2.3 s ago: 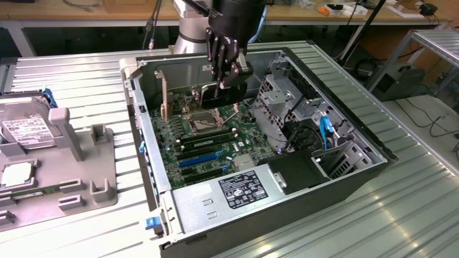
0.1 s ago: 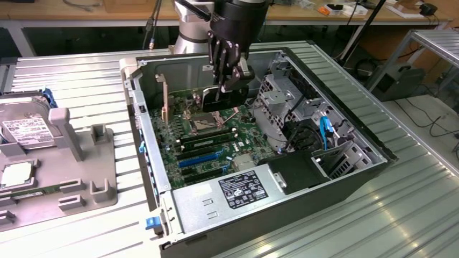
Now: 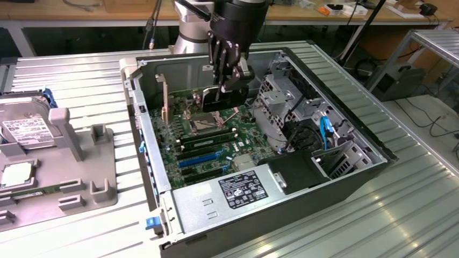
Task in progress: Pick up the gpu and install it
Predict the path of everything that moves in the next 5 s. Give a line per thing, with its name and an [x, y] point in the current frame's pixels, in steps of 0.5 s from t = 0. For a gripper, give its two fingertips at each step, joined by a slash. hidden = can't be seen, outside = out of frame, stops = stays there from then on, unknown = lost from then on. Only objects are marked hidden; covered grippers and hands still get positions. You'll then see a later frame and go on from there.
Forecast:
graphics card with black heatsink: [204, 102] [204, 104] [204, 105] [204, 106] [204, 107] [204, 108] [205, 109] [205, 111] [205, 112] stops
gripper: [217, 91]/[220, 97] [217, 93]/[220, 99] [217, 94]/[220, 100] [217, 95]/[220, 101] [216, 96]/[220, 102] [216, 97]/[219, 104] [216, 98]/[219, 104] [216, 99]/[220, 105] [217, 101]/[220, 107] stops

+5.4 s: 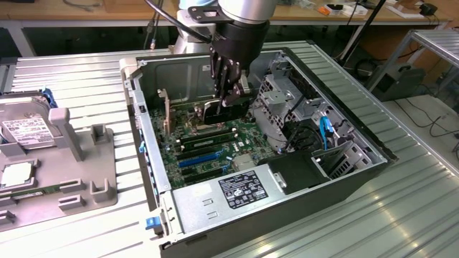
graphics card with black heatsink: [206, 115] [206, 116] [206, 116] [205, 118] [205, 120] [205, 121] [204, 124] [204, 126] [204, 128] [204, 130] [204, 133]
gripper: [218, 104]/[221, 110] [218, 104]/[221, 110] [218, 105]/[221, 111] [218, 107]/[221, 113] [217, 109]/[220, 116] [217, 111]/[220, 118] [216, 113]/[220, 120] [216, 116]/[219, 122] [216, 118]/[219, 124] [216, 120]/[219, 127] [216, 122]/[219, 129]

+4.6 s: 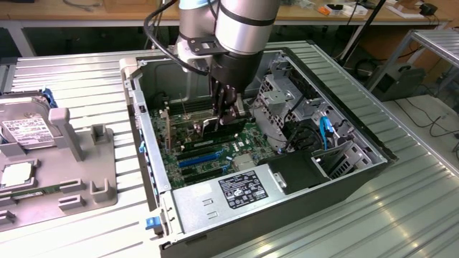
graphics card with black heatsink: [204, 130] [204, 133] [204, 136] [203, 139] [201, 141] [198, 143] [196, 146] stops
gripper: [216, 121]/[219, 127] [216, 123]/[219, 130] [217, 127]/[220, 133] [215, 129]/[218, 136] [214, 132]/[216, 139] [210, 136]/[213, 142] [207, 139]/[210, 146] stops

